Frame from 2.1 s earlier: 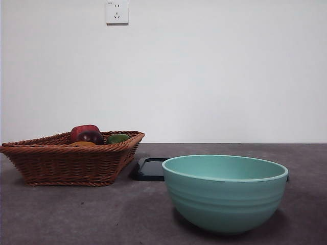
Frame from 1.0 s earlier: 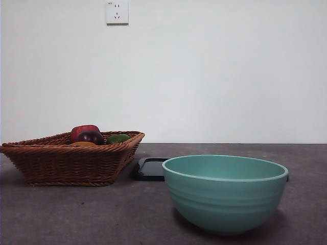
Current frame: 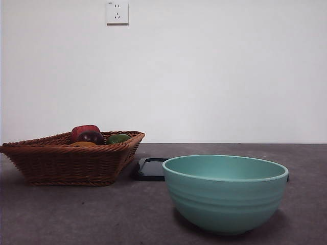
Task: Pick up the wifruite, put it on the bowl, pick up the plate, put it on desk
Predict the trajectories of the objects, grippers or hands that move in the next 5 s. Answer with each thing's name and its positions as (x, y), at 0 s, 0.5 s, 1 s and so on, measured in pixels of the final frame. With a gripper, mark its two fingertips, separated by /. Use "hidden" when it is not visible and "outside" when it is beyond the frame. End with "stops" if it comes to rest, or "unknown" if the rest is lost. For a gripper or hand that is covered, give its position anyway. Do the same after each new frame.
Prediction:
orange fruit: (82, 156) (82, 156) (82, 156) (82, 156) (82, 156) (82, 156) (82, 156) (82, 156) (81, 156) (78, 152) (76, 126)
left gripper: outside outside outside outside outside (28, 39)/(79, 10) (41, 90)/(93, 69) (51, 143)/(101, 131) (53, 164)/(99, 157) (60, 159)/(93, 155) (60, 129)/(96, 130)

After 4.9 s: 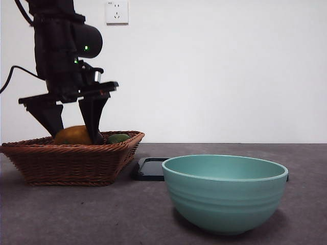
orange fruit: (76, 139) (88, 76) (148, 49) (203, 117) (227, 160) (226, 182) (227, 192) (229, 196) stops
left gripper: (60, 143)/(96, 144) (68, 78)/(110, 78) (123, 55)/(177, 49) (176, 122)/(236, 121) (200, 164)/(260, 167) (198, 184)/(257, 189) outside outside outside outside outside

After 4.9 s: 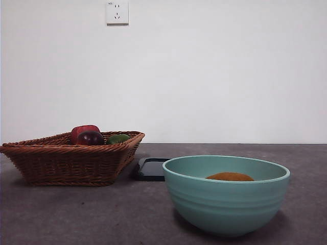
orange fruit: (230, 198) (230, 198) (230, 198) (230, 198) (222, 195) (213, 179) hidden hidden hidden hidden hidden
teal bowl: (226, 194) (226, 194) (226, 194) (226, 194) (226, 194) (222, 180) (207, 145) (198, 141) (199, 155) stops
right gripper: outside outside (260, 99)/(311, 118) (260, 140)/(311, 149) (254, 184)/(297, 183) (250, 174)/(270, 172) (235, 137)/(242, 136) (224, 135)/(228, 135) (208, 143)/(234, 149) outside outside

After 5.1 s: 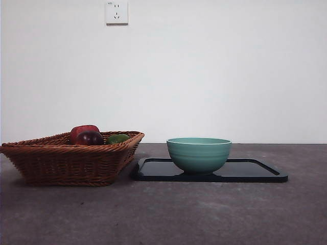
orange fruit: hidden hidden hidden hidden hidden hidden hidden (196, 152) (196, 129) (195, 64) (173, 13)
left gripper: outside outside outside (156, 57)/(215, 32) (169, 99)/(218, 93) (178, 130)/(223, 126) (182, 146)/(222, 145) (183, 153)/(219, 153) (182, 130)/(212, 130) (181, 68)/(211, 66) (157, 15)/(190, 13)

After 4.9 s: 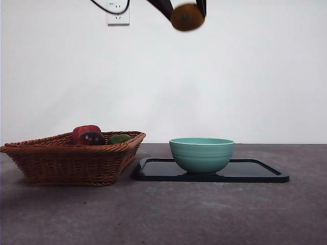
orange fruit: (188, 17) (134, 3) (30, 49) (62, 116) (73, 151) (75, 155) stops
left gripper: (173, 21)/(204, 18) (115, 1)/(153, 1) (10, 51)/(52, 57) (47, 117)/(80, 121) (60, 152)/(92, 154) (53, 149)/(97, 153) (50, 70)/(99, 64) outside outside outside outside

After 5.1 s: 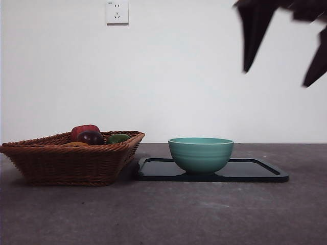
teal bowl: (201, 155) (201, 155) (200, 155) (207, 135) (222, 144) (228, 178) (227, 192) stops
right gripper: (246, 72)/(305, 87) (216, 124)/(267, 133) (217, 152)/(237, 155) (233, 134)/(238, 134) (253, 137)/(258, 137) (261, 171)/(269, 170) (254, 183)/(274, 181) (246, 97)/(307, 118) outside outside outside

